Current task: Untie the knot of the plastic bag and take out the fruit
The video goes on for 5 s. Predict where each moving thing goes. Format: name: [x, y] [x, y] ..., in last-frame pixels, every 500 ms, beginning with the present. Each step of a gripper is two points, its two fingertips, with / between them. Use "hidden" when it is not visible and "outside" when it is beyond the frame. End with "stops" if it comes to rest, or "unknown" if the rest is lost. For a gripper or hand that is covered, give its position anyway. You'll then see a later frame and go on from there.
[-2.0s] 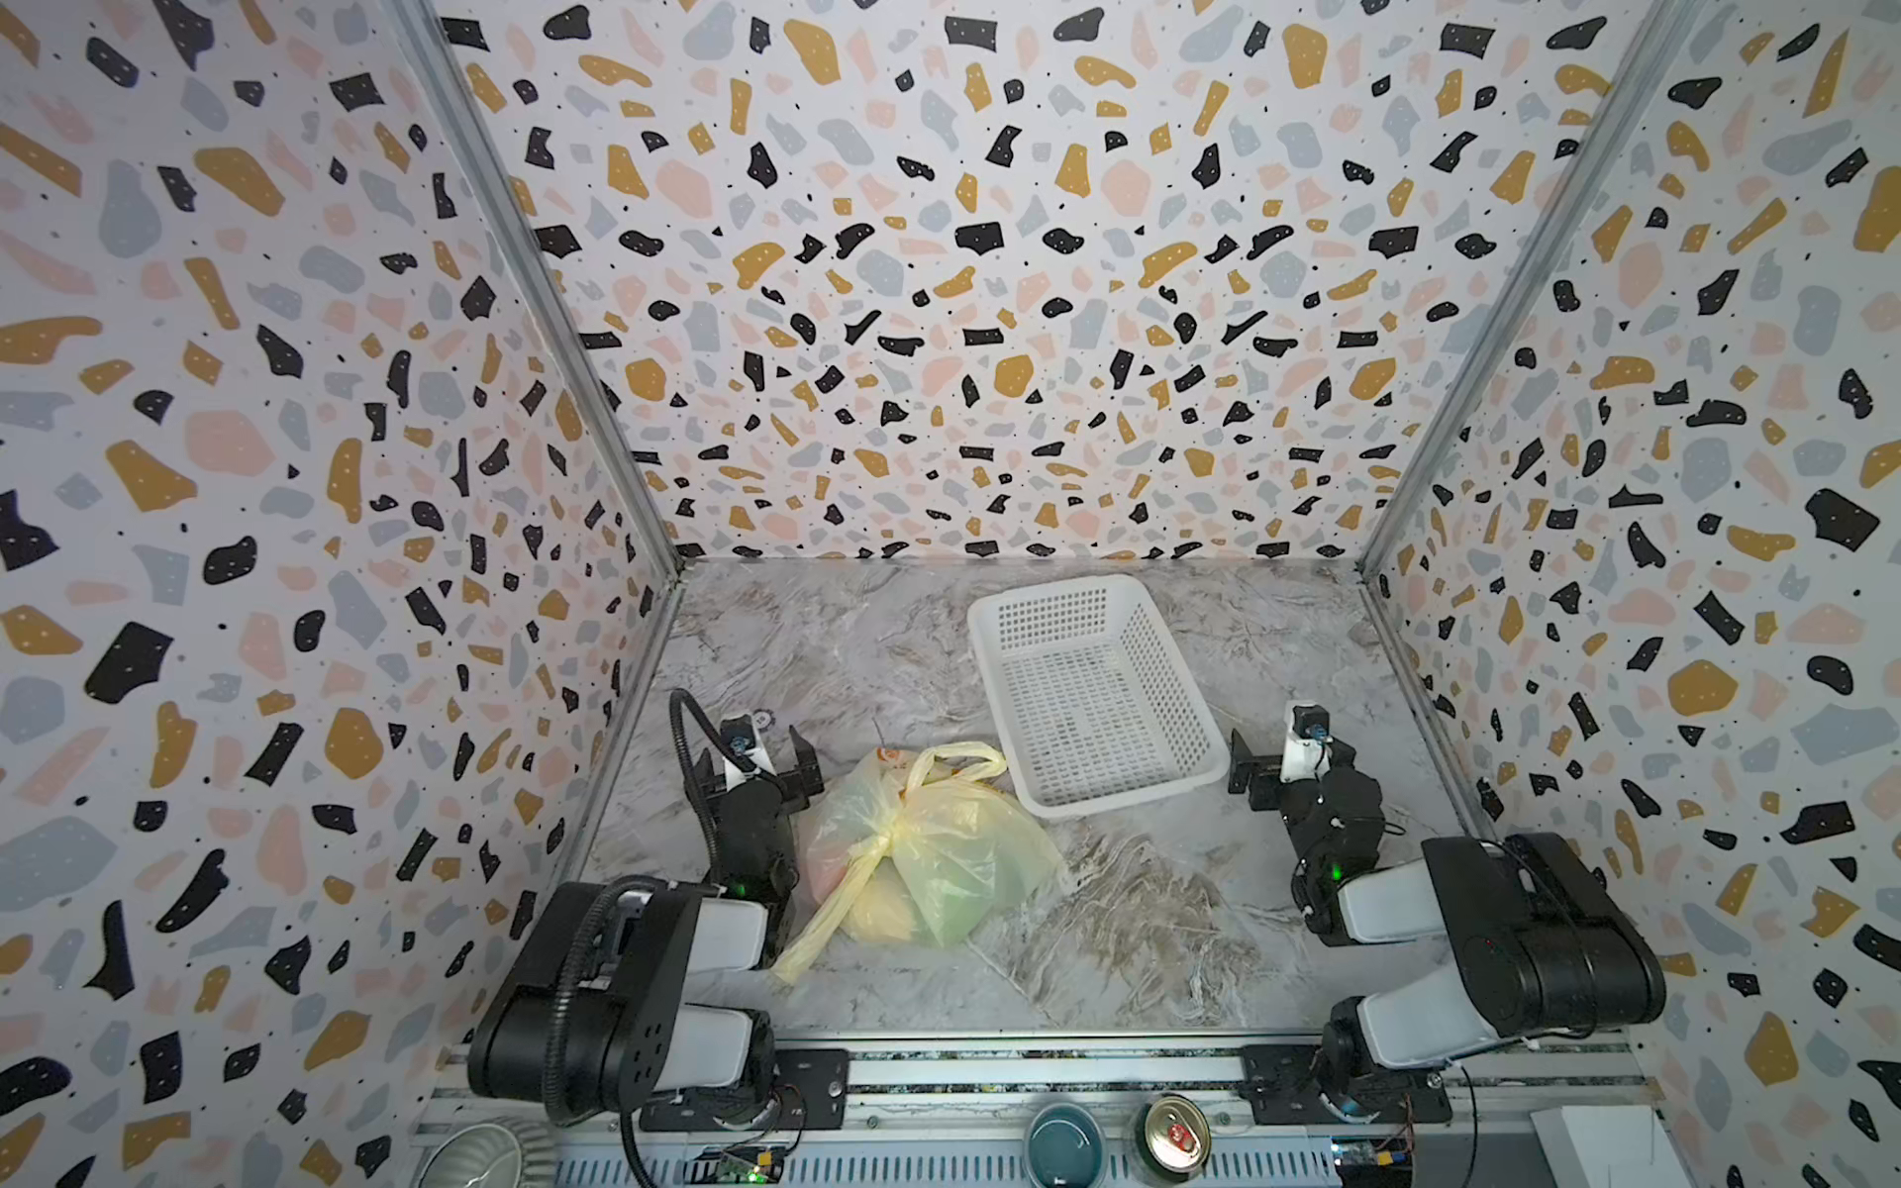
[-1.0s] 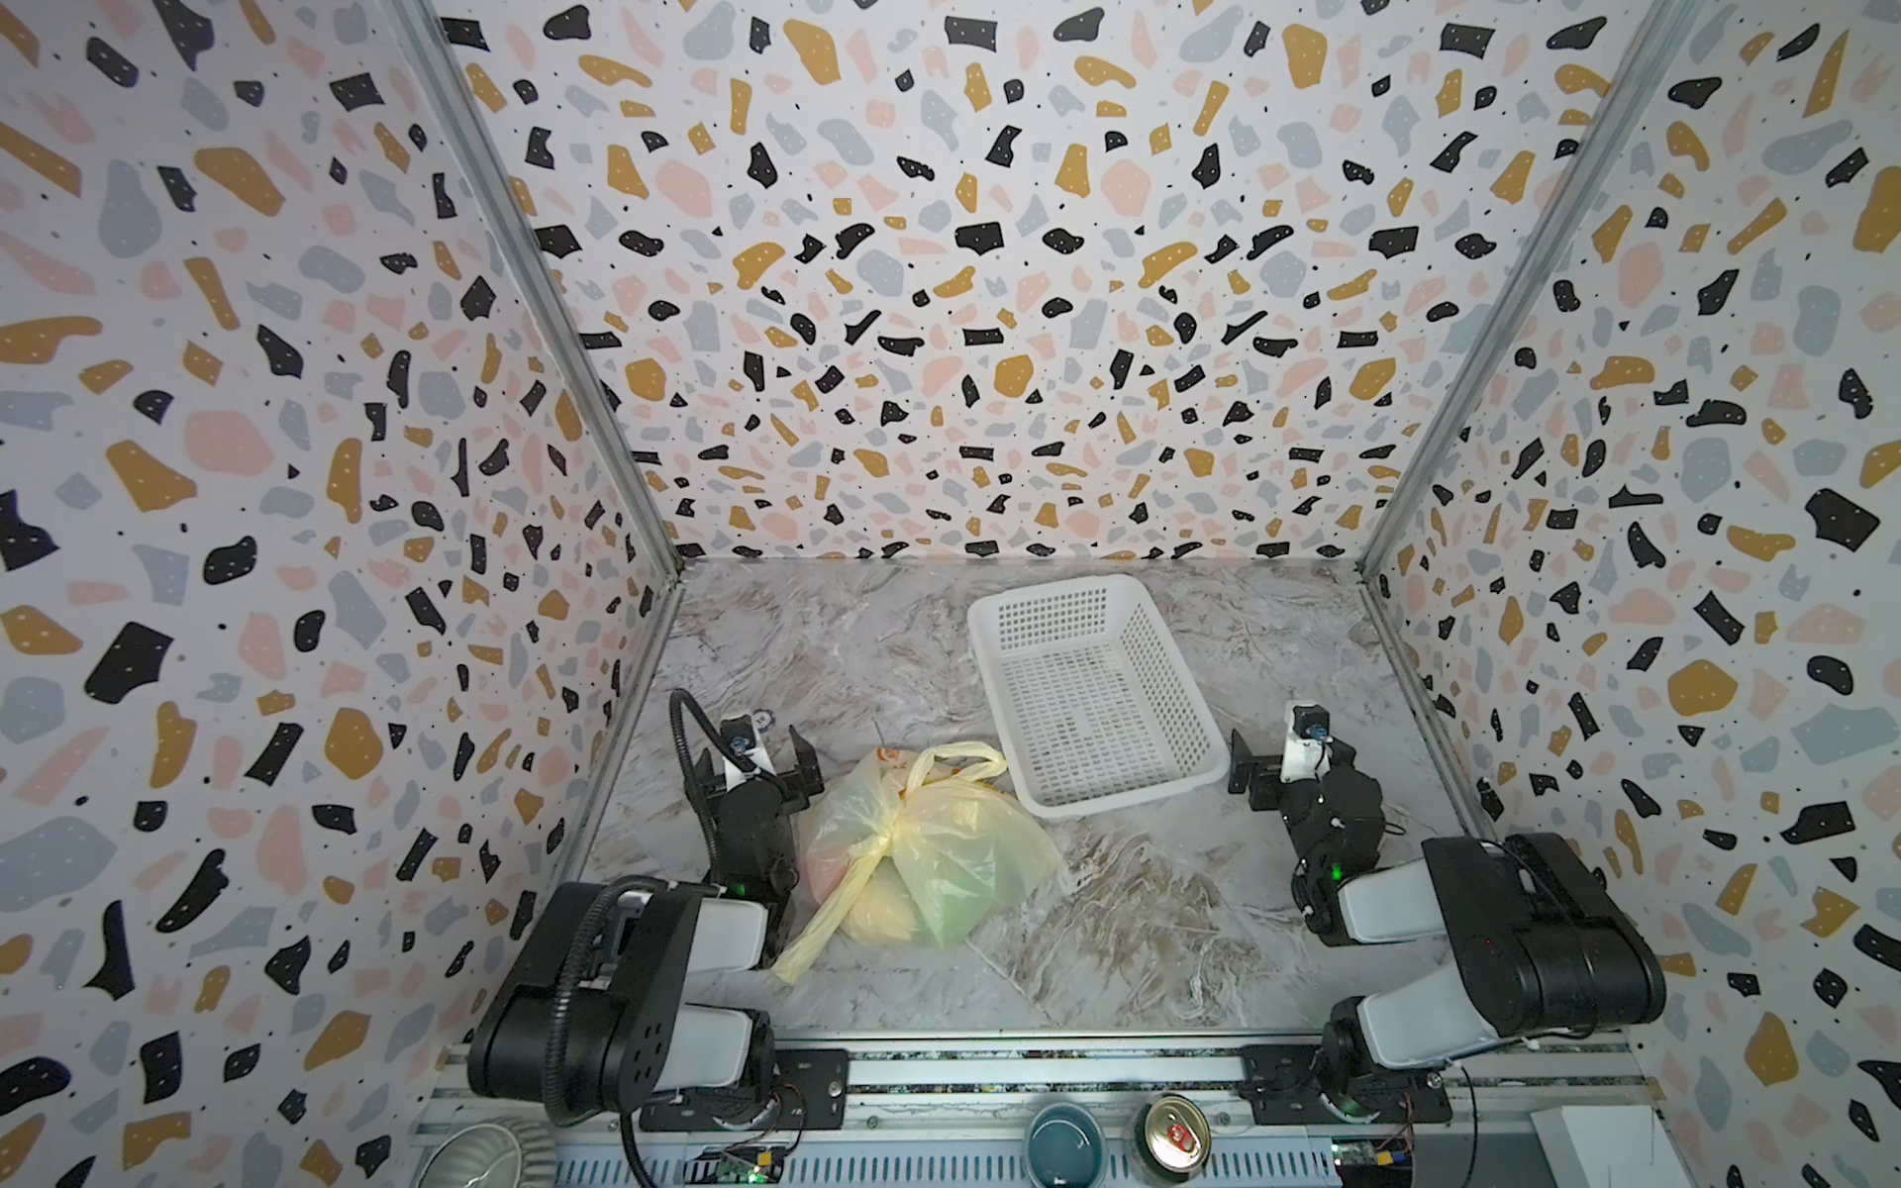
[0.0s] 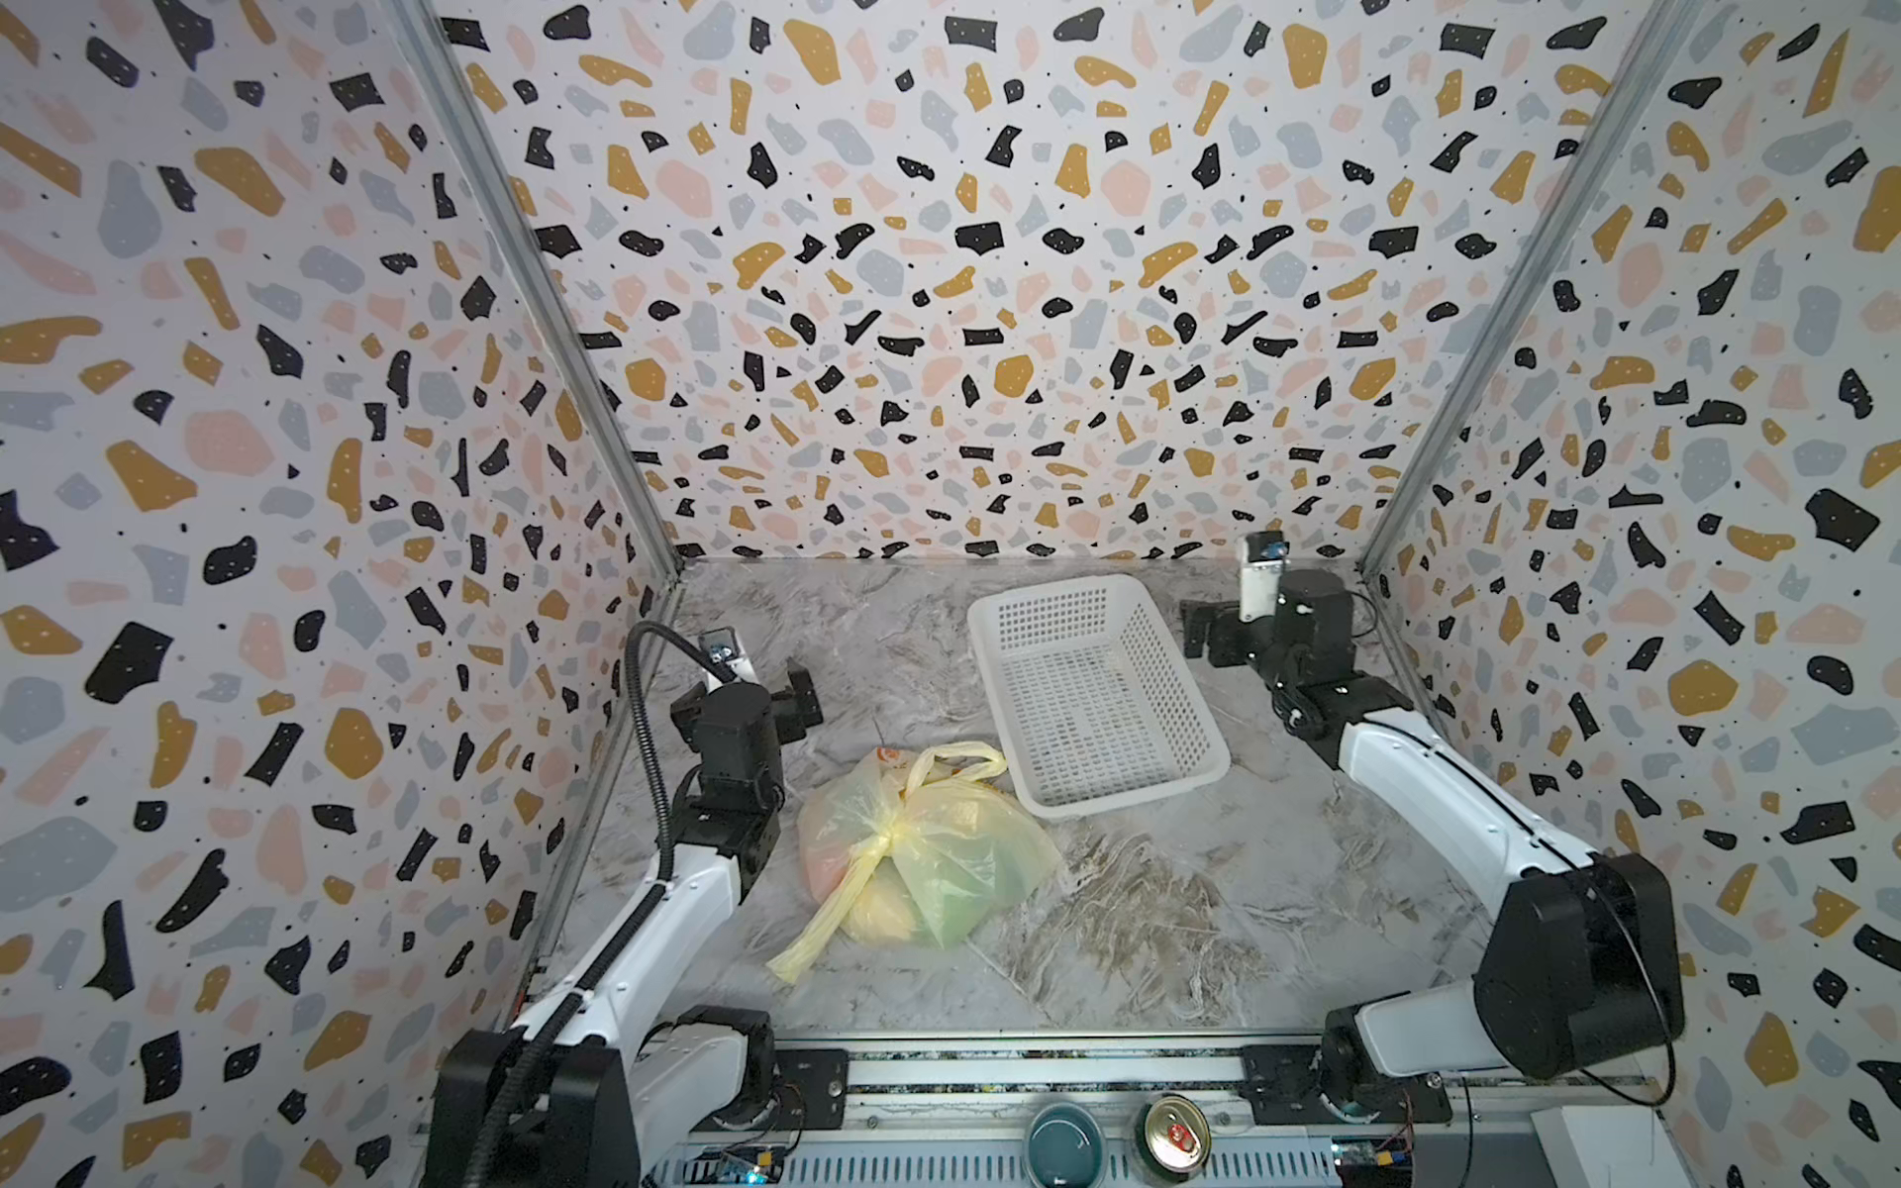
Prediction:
white plastic basket: [1093, 695] [1093, 695] [1100, 692] [1138, 675] [1182, 650] [1224, 630] [1245, 621] stops
yellow plastic bag of fruit: [918, 852] [918, 852] [918, 852] [918, 852] [918, 852] [918, 852] [918, 852] [918, 852] [918, 852] [940, 842] [967, 829]
left gripper: [695, 686]/[793, 665] [730, 697]/[818, 690] [746, 707]/[827, 704] [750, 707]/[830, 702] [757, 707]/[838, 701] [763, 710]/[843, 704] [766, 710]/[847, 704] [784, 710]/[861, 706] [785, 736]/[855, 740] [799, 740]/[863, 745] [818, 737]/[877, 741]
right gripper: [1182, 606]/[1262, 603] [1024, 695]/[1071, 684] [995, 722]/[1012, 732] [1040, 711]/[1053, 725] [1102, 689]/[1114, 704] [1150, 665]/[1158, 680] [1170, 665]/[1179, 680] [1155, 653]/[1169, 683] [1017, 748]/[1044, 771] [1004, 773]/[1028, 794] [1029, 774]/[1047, 795]

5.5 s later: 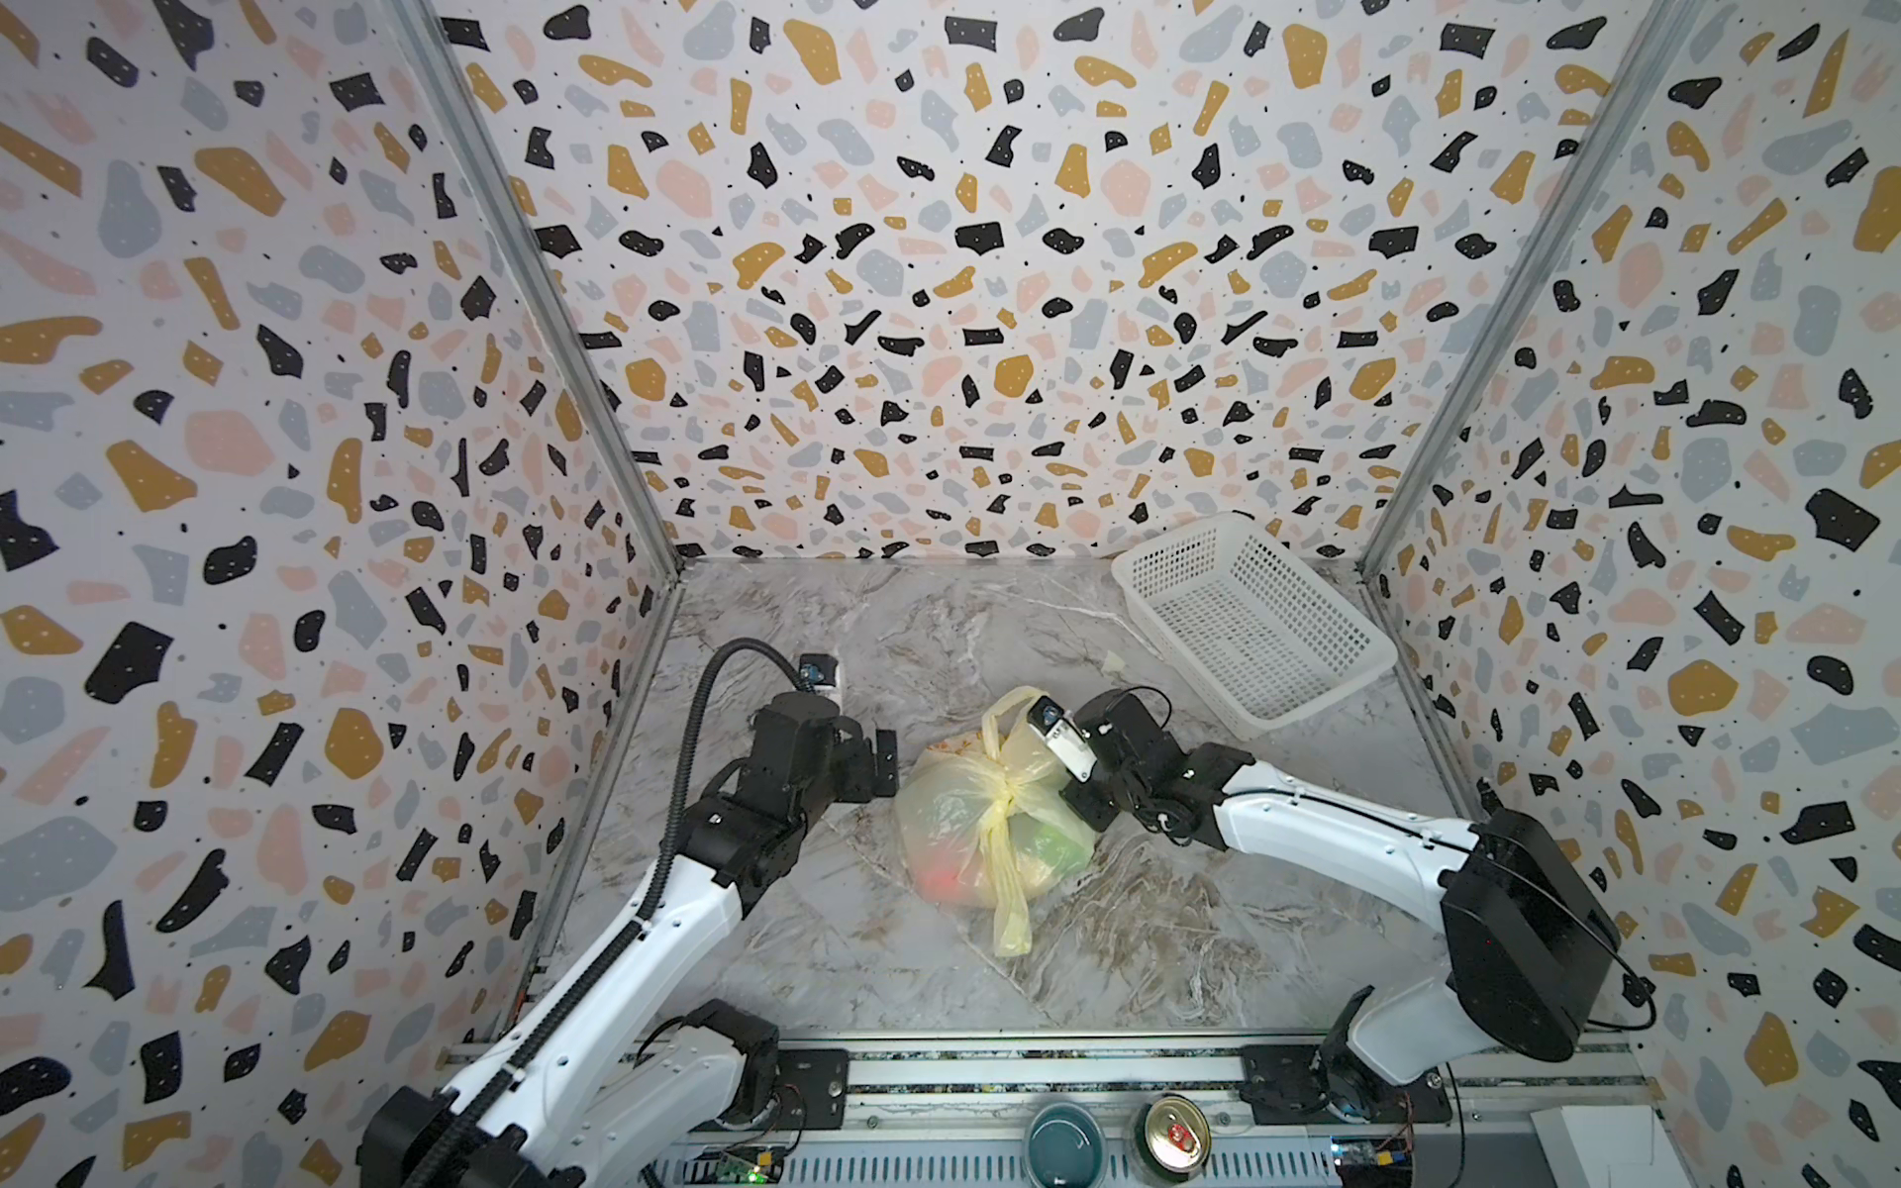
yellow plastic bag of fruit: [995, 817] [1010, 815] [1025, 813] [1036, 810] [1034, 809] [1034, 807] [1034, 805] stops
left gripper: [838, 734]/[891, 737] [902, 749]/[937, 760] [967, 765]/[982, 783] [1018, 778]/[1018, 802] [1017, 778]/[1014, 800] [1008, 781]/[1006, 800] [995, 787]/[995, 802] [977, 790]/[977, 802] [950, 775]/[954, 787] stops
right gripper: [1054, 775]/[1066, 796] [1065, 772]/[1076, 791] [1076, 769]/[1085, 785] [1082, 767]/[1092, 782] [1071, 773]/[1086, 788] [1063, 766]/[1079, 782] [1069, 757]/[1081, 769] [1111, 740]/[1117, 748] [1158, 740]/[1164, 751] [1137, 753]/[1149, 767] [1088, 765]/[1110, 787]

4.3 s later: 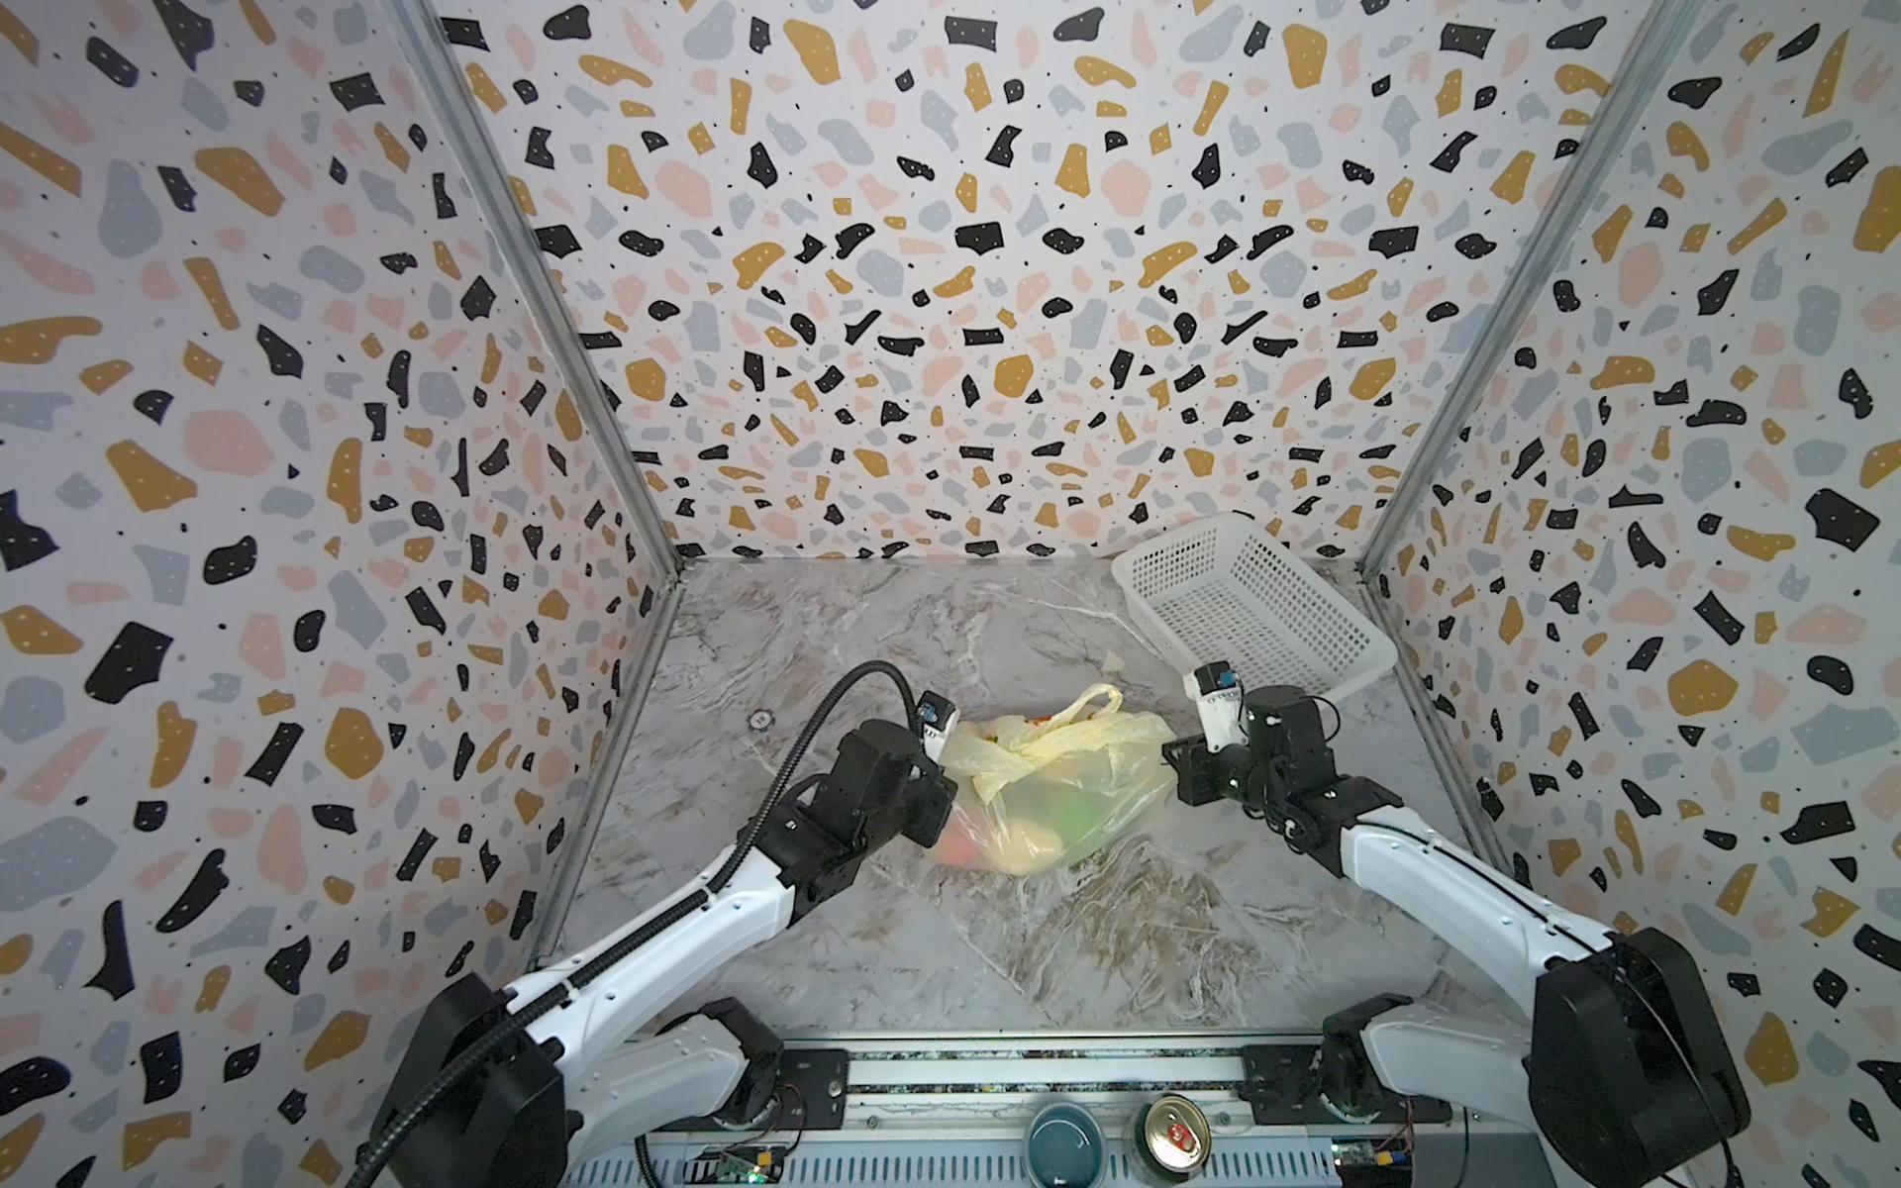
left gripper: [950, 778]/[954, 790] [960, 778]/[961, 790] [962, 778]/[965, 790] [950, 771]/[953, 783] [981, 772]/[982, 786] [1022, 775]/[1021, 793] [1063, 778]/[1060, 799] [1035, 790]/[1034, 806] [961, 779]/[964, 791] [942, 740]/[966, 744] [987, 705]/[1009, 713]
right gripper: [1161, 745]/[1167, 754] [1100, 765]/[1120, 787] [1092, 753]/[1106, 769] [1134, 718]/[1143, 728] [1146, 715]/[1155, 723] [1149, 721]/[1158, 728] [1152, 728]/[1161, 734] stops

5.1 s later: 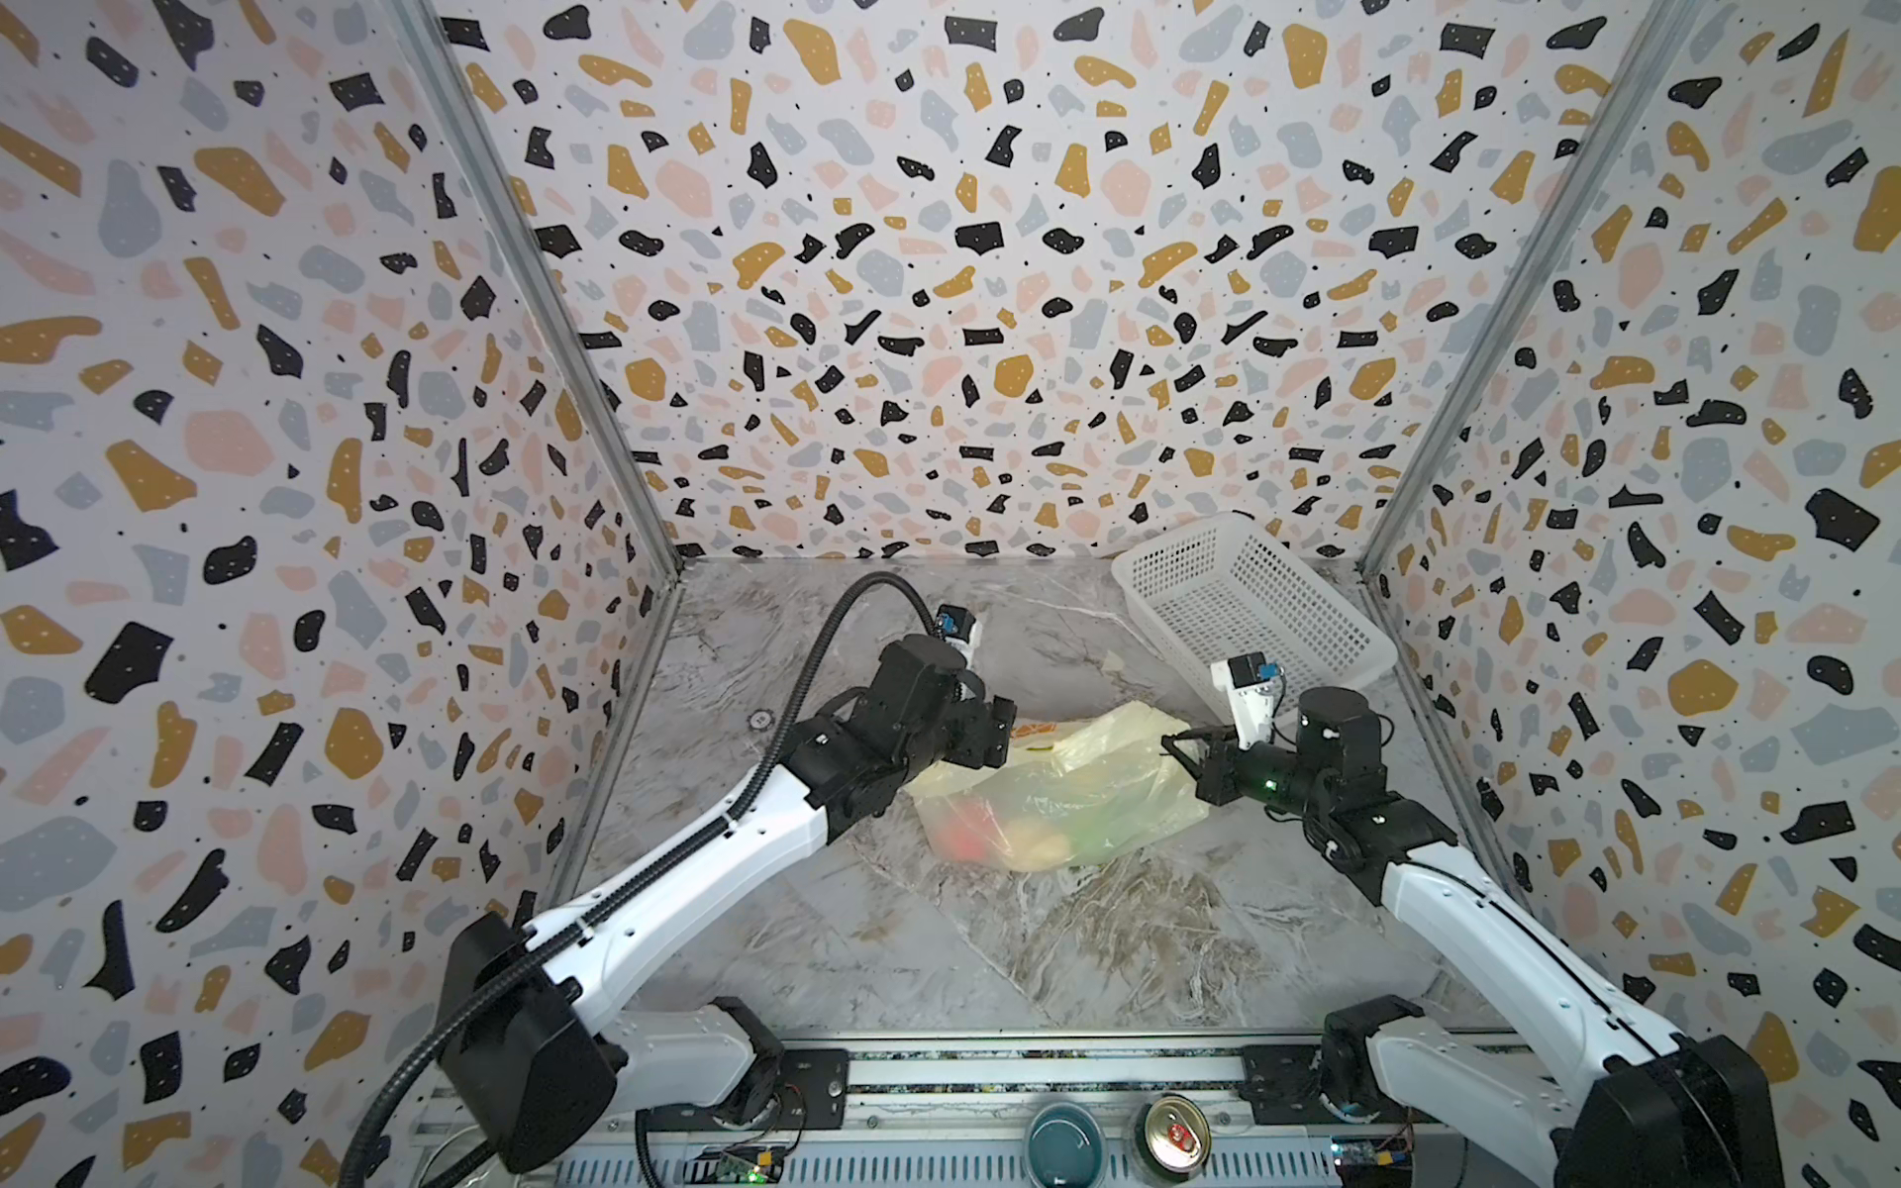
left gripper: [995, 701]/[1016, 710] [975, 724]/[998, 728] [961, 738]/[980, 740] [957, 732]/[961, 742] [952, 742]/[954, 751] [953, 743]/[956, 752] [954, 742]/[956, 751] [948, 742]/[950, 751] [940, 775]/[943, 784] [939, 774]/[942, 783] [940, 758]/[943, 767]
right gripper: [1161, 737]/[1167, 745] [1161, 737]/[1167, 745] [1156, 751]/[1162, 760] [1142, 794]/[1148, 802] [1135, 809]/[1141, 818] [1087, 772]/[1095, 783] [1089, 748]/[1098, 766] [1175, 766]/[1180, 783] [1188, 833]/[1189, 850] [1157, 848]/[1164, 868] [1151, 792]/[1162, 811]

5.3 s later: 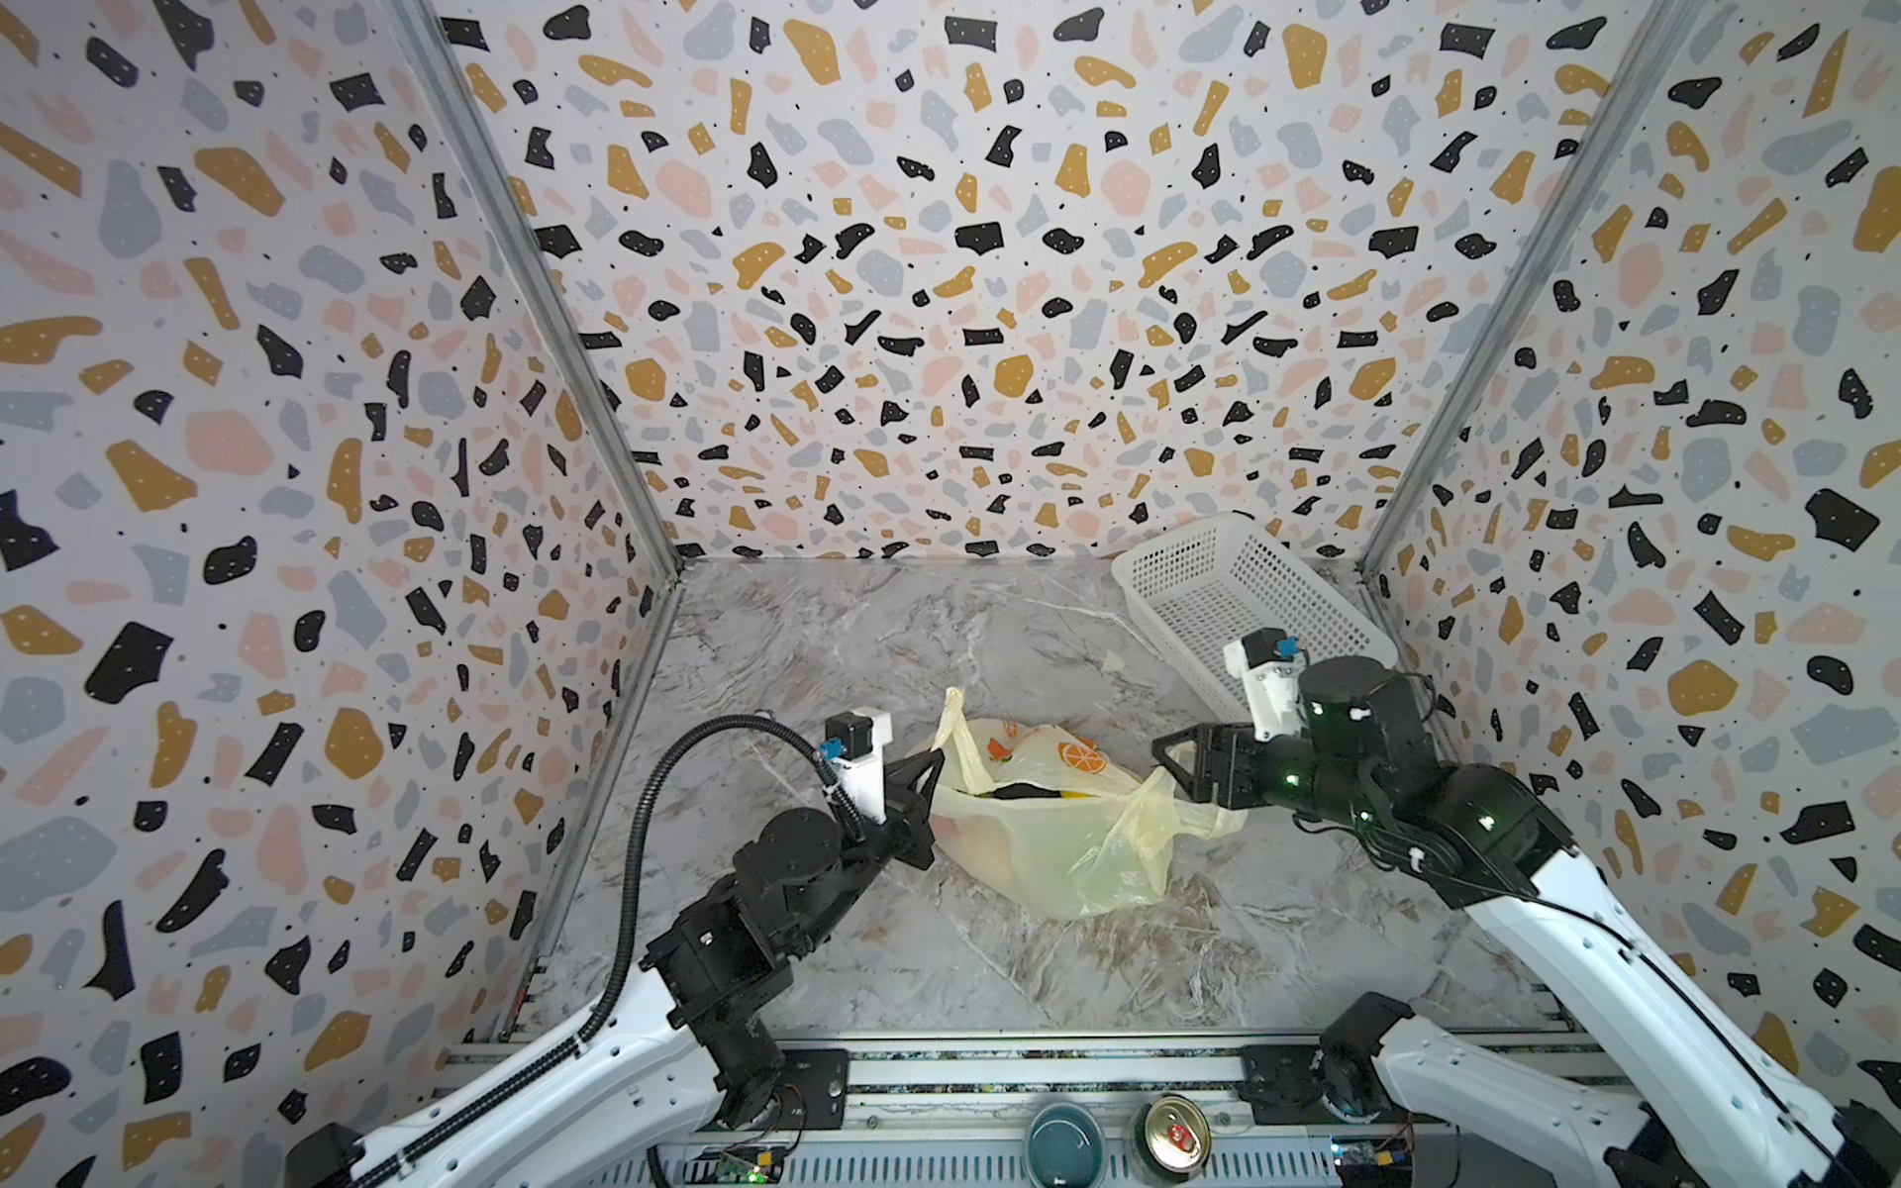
left gripper: [942, 748]/[945, 757] [942, 748]/[945, 757] [944, 746]/[947, 755] [945, 745]/[947, 754] [931, 748]/[956, 761] [955, 781]/[987, 787] [958, 788]/[987, 793] [950, 799]/[974, 803] [945, 813]/[969, 815] [964, 799]/[1005, 804] [999, 742]/[1043, 786]
right gripper: [1152, 742]/[1164, 760] [1039, 782]/[1055, 798] [1005, 791]/[1025, 809] [991, 795]/[1014, 820] [1002, 838]/[1026, 865] [1005, 831]/[1028, 858] [996, 804]/[1018, 827] [1015, 757]/[1033, 786] [1045, 709]/[1060, 745] stops

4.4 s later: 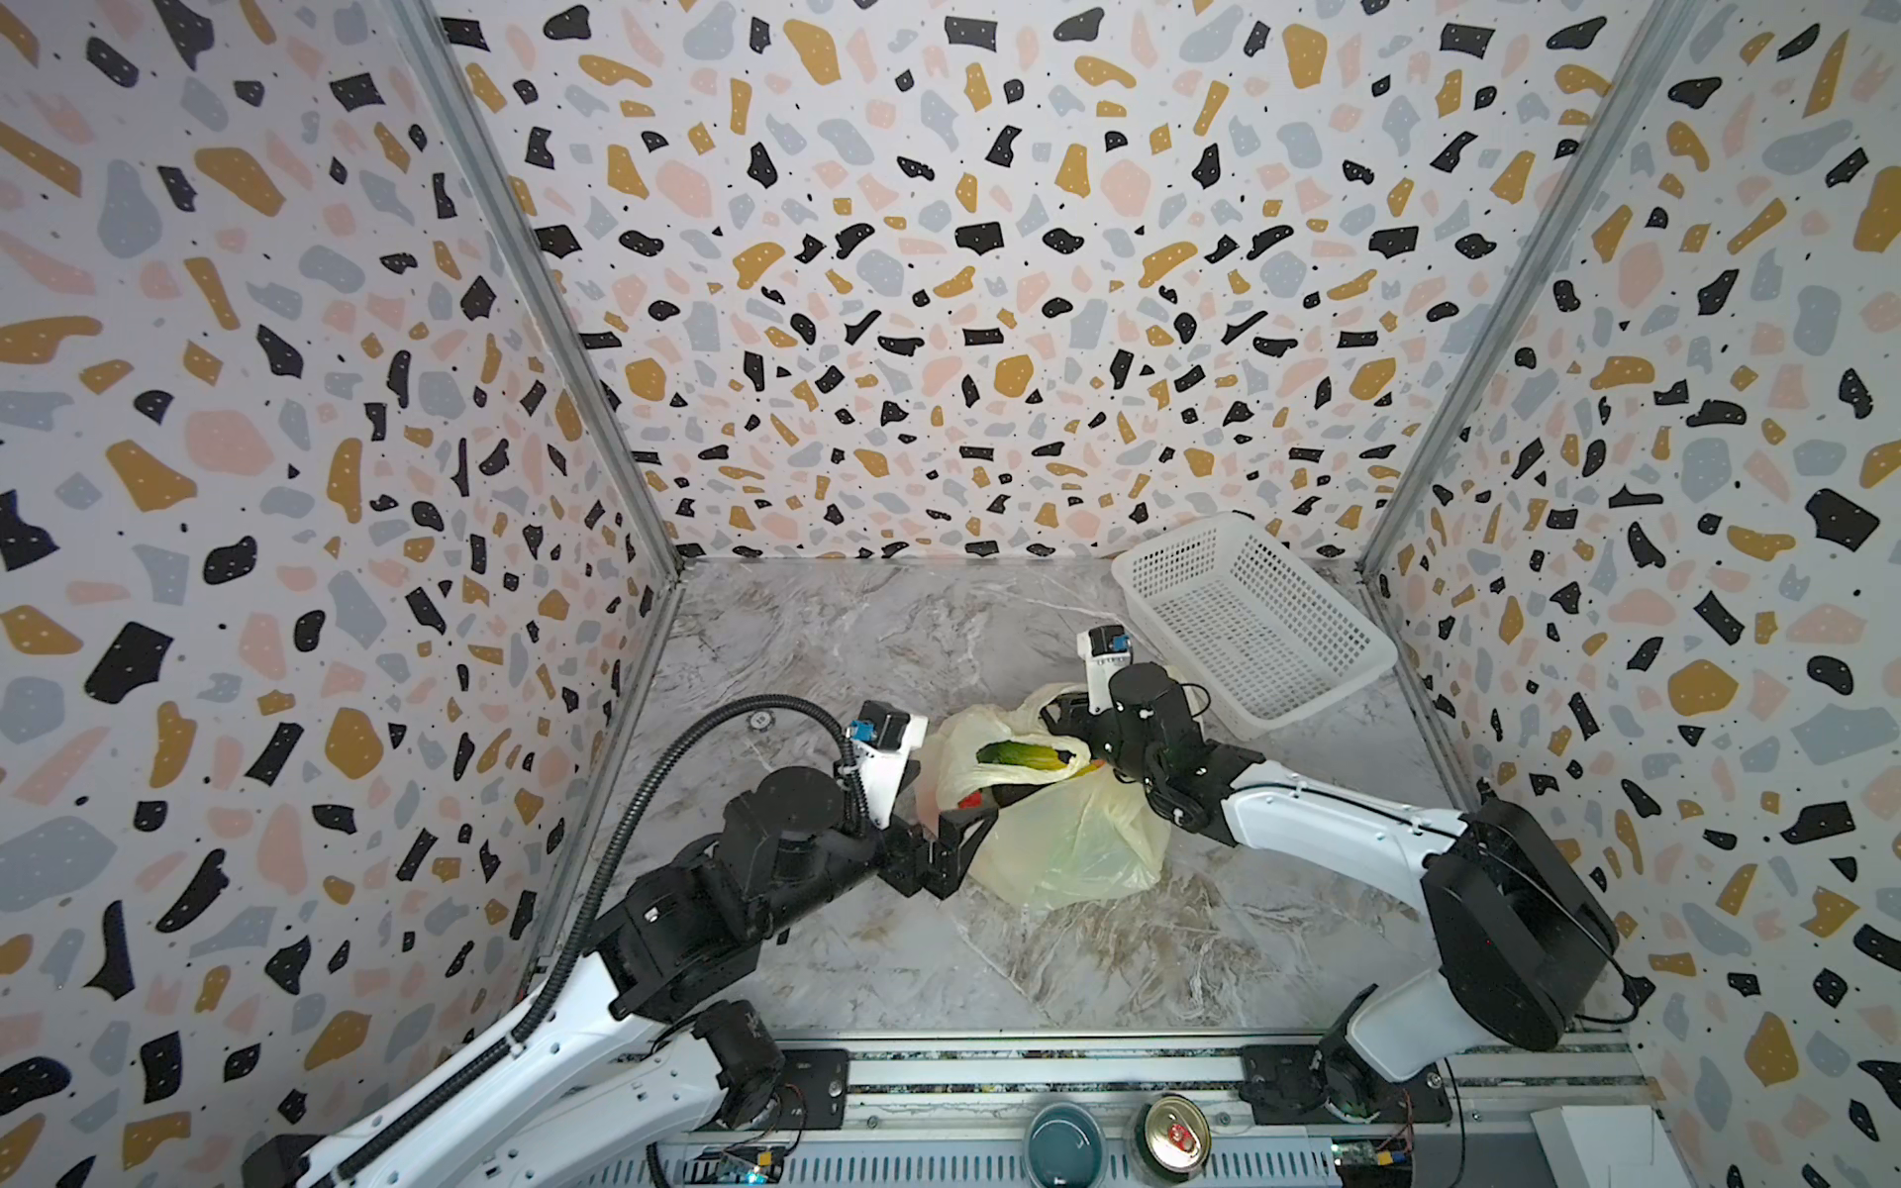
yellow plastic bag of fruit: [1051, 805] [1050, 808] [1049, 810] [1049, 808] [1054, 808] [1053, 821] [1049, 835] [1064, 838] [1065, 843] [1061, 855] [1059, 861]
left gripper: [956, 811]/[998, 808] [992, 754]/[1035, 790] [1007, 723]/[1042, 780] [979, 742]/[990, 784] [962, 731]/[965, 745] [952, 730]/[955, 744] [948, 753]/[951, 764] [961, 782]/[965, 793] stops
right gripper: [1043, 707]/[1058, 734] [1044, 714]/[1061, 746] [1044, 719]/[1063, 757] [1038, 720]/[1059, 764] [1019, 740]/[1031, 781] [1011, 817]/[1035, 856] [997, 850]/[1030, 889] [997, 789]/[1023, 843] [1017, 834]/[1052, 887] [1021, 829]/[1055, 881] [1032, 815]/[1060, 865]

